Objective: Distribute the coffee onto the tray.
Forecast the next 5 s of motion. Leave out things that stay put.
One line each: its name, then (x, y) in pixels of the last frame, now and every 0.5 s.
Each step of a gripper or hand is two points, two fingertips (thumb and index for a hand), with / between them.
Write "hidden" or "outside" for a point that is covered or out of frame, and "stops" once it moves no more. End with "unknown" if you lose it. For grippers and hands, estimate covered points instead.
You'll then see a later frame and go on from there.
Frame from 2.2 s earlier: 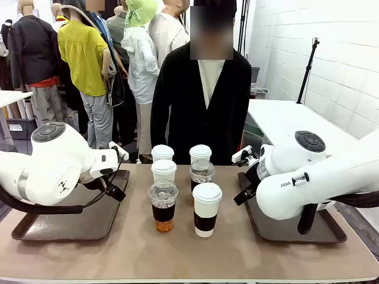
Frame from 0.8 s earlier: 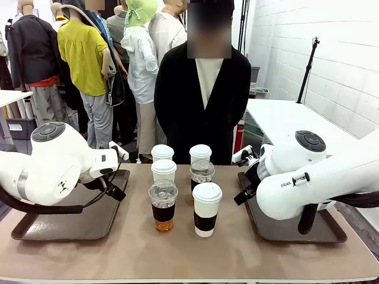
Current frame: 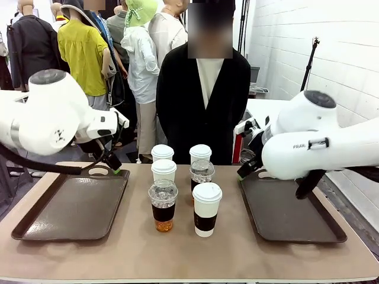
white lidded coffee cup: (200, 164) (200, 164) (200, 164) (200, 164) (200, 164) (200, 164) (200, 164) (201, 159) (201, 145) (195, 128) (166, 133)
hand on the left: outside outside outside outside outside outside outside outside (182, 133)/(177, 137) (207, 112)/(201, 118) (176, 118)/(166, 122)
hand on the right: outside outside outside outside outside outside (210, 149)/(216, 155) (203, 152)/(208, 159) (199, 140)/(202, 147) (195, 122)/(195, 126) (200, 130)/(199, 136)
robot's left gripper: (121, 173)/(104, 160) (120, 162)/(105, 148) (120, 161)/(110, 146) (119, 163)/(113, 147) (122, 160)/(115, 145) stops
robot's right gripper: (258, 166)/(240, 177) (262, 149)/(245, 160) (264, 147)/(249, 158) (263, 147)/(253, 159) (263, 148)/(253, 159) (263, 147)/(253, 159) (263, 147)/(253, 159) (263, 147)/(253, 159) (263, 147)/(253, 159) (269, 143)/(262, 156) (271, 141)/(269, 157)

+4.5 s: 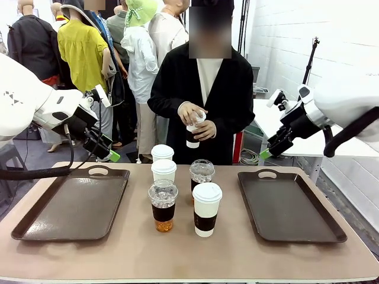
white lidded coffee cup: (195, 128) (166, 133) (136, 138) (98, 146) (75, 162) stops
hand on the left: (207, 112)/(201, 118) (176, 118)/(166, 122) (145, 123)/(131, 127) (105, 132)/(85, 133) (77, 144)/(56, 150) (117, 131)/(102, 127) (156, 160)/(152, 162) outside outside (143, 165)/(138, 166) (146, 164)/(140, 166)
hand on the right: (195, 122)/(195, 126) (200, 130)/(199, 136) (204, 139)/(204, 147) (208, 141)/(208, 149) (211, 143)/(212, 150) (214, 146)/(216, 153) (210, 145)/(211, 150) (203, 132)/(205, 136) (200, 121)/(203, 127) (193, 173)/(207, 191) (195, 180)/(206, 203)
robot's right gripper: (269, 143)/(262, 156) (271, 141)/(269, 157) (271, 150)/(273, 165) (265, 158)/(268, 172) (256, 164)/(256, 177) (254, 169)/(254, 181) (254, 169)/(254, 181) (250, 170)/(250, 182) (241, 173)/(243, 185) (234, 171)/(236, 183) (230, 172)/(233, 184)

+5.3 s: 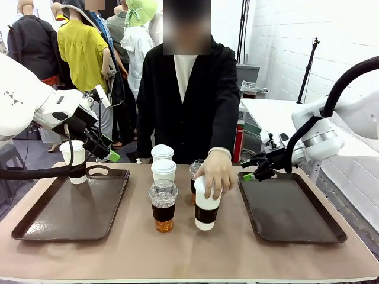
white lidded coffee cup: (207, 202) (211, 141) (191, 107) (154, 130) (117, 153) (82, 173) (62, 177) stops
hand on the left: (148, 164)/(143, 166) (155, 115)/(148, 123) (185, 85)/(189, 99) (156, 110)/(149, 119) (127, 136)/(110, 139) (94, 162)/(69, 153) (72, 170)/(51, 155) (82, 171)/(60, 151) (155, 147)/(149, 151) (168, 150)/(163, 154) (158, 159)/(154, 161)
hand on the right: (195, 177)/(207, 197) (200, 114)/(207, 127) (187, 85)/(184, 91) (201, 115)/(201, 120) (215, 145)/(218, 148) (224, 163)/(229, 166) (225, 163)/(230, 166) (225, 164)/(230, 167) outside outside outside
robot's right gripper: (241, 168)/(243, 179) (247, 168)/(249, 179) (247, 168)/(249, 179) (247, 168)/(249, 179) (239, 170)/(242, 181) (226, 172)/(228, 183) (220, 176)/(224, 187) (220, 176)/(224, 187) (219, 176)/(223, 187) (213, 180)/(216, 191) (209, 180)/(212, 191)

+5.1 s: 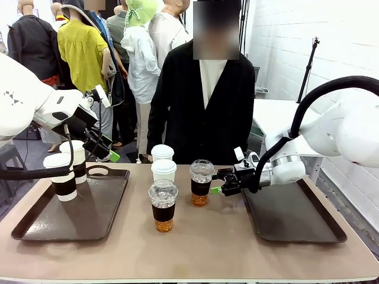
white lidded coffee cup: (163, 164) (163, 164) (163, 164) (163, 164) (163, 164) (146, 160) (129, 155) (113, 150) (82, 185) (51, 198) (48, 199)
clear iced coffee cup: (201, 182) (201, 182) (201, 182) (201, 182) (203, 181) (222, 179) (242, 177) (262, 175) stops
hand on the left: (156, 161)/(152, 163) (156, 162)/(151, 164) (152, 162)/(146, 164) (160, 148)/(152, 155) (168, 157)/(147, 169) (153, 152)/(133, 162) (139, 148)/(119, 154) (124, 144)/(105, 147) (96, 179)/(66, 184) (62, 193)/(43, 187) (73, 192)/(58, 188)
robot's right gripper: (208, 179)/(211, 191) (203, 180)/(206, 191) (198, 180)/(201, 192) (195, 180)/(197, 190) (196, 180)/(197, 187) (218, 168)/(220, 174) (245, 169)/(247, 175) (254, 174)/(256, 181) stops

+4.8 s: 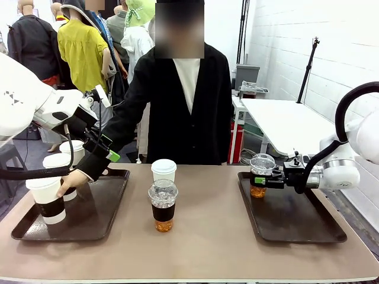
hand on the left: (59, 195)/(43, 188) (95, 187)/(82, 188) (174, 157)/(166, 160) (173, 153)/(169, 156) (177, 156)/(172, 158) (180, 153)/(176, 156) (178, 150)/(175, 153) (171, 147)/(166, 150) (164, 147)/(156, 151) (165, 151)/(147, 160) (176, 162)/(145, 177)
robot's right gripper: (254, 174)/(255, 180) (256, 173)/(257, 182) (258, 175)/(259, 184) (266, 179)/(267, 187) (273, 181)/(271, 189) (272, 181)/(271, 189) (272, 181)/(271, 189) (272, 181)/(271, 189) (276, 182)/(274, 190) (274, 188)/(274, 197) (262, 188)/(262, 198)

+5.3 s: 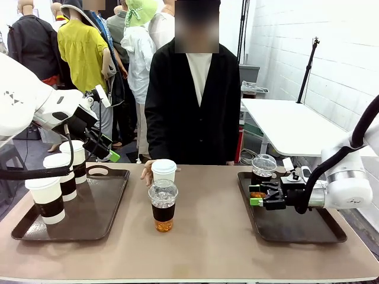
white lidded coffee cup: (164, 181) (167, 175) (165, 159) (143, 148) (114, 151) (105, 162) stops
hand on the left: (180, 170)/(147, 184) (179, 167)/(156, 177) (175, 151)/(157, 163) (154, 140)/(135, 147) (127, 143)/(105, 144) (117, 152)/(97, 153) (116, 152)/(106, 148) (138, 154)/(133, 153) (161, 159)/(155, 163) stops
robot's right gripper: (249, 190)/(250, 201) (235, 191)/(236, 204) (231, 193)/(232, 206) (231, 192)/(233, 206) (219, 190)/(219, 203) (206, 193)/(205, 208) (193, 197)/(192, 212) (182, 199)/(181, 214) (180, 197)/(178, 211) (176, 198)/(173, 212) (173, 200)/(171, 214)

